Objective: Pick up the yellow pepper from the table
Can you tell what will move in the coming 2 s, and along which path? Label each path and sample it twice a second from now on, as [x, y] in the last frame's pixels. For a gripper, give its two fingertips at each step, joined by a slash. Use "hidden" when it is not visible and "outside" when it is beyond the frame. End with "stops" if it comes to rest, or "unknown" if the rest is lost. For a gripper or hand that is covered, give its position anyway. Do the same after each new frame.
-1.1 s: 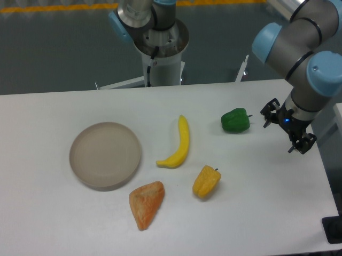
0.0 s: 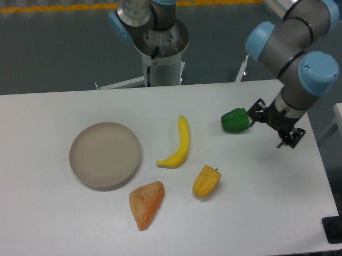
black robot gripper: [250, 125]/[278, 147] [225, 143]/[253, 163] [201, 161]/[228, 179] [195, 169]/[219, 185] [194, 175]/[214, 187]

